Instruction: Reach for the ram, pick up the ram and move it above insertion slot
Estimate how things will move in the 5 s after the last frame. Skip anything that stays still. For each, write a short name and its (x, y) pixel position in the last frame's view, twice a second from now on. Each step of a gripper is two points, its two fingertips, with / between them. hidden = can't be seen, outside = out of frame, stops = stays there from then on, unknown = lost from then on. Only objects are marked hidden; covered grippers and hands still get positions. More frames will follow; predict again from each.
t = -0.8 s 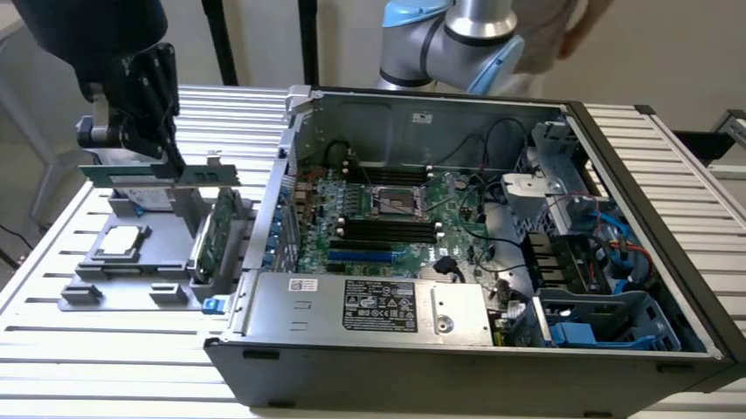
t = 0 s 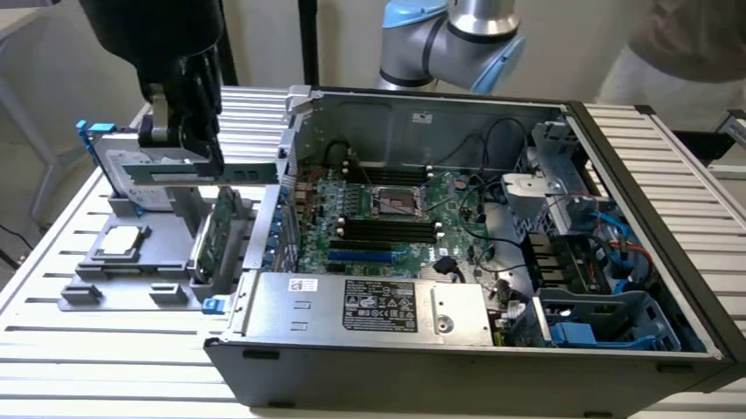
green RAM stick: (200, 175) (227, 174) (252, 174) (276, 173) (300, 173) (326, 172) (345, 166) (361, 158) (372, 149) (381, 138) (389, 130)
gripper: (223, 170)/(222, 172) (248, 170)/(248, 172) (274, 170)/(274, 172) (299, 170)/(299, 172) (324, 170)/(324, 173) (348, 169)/(349, 172) (368, 164)/(368, 166) (381, 156)/(382, 158) (391, 146)/(392, 148) (399, 137)/(399, 139) (405, 128)/(406, 130)

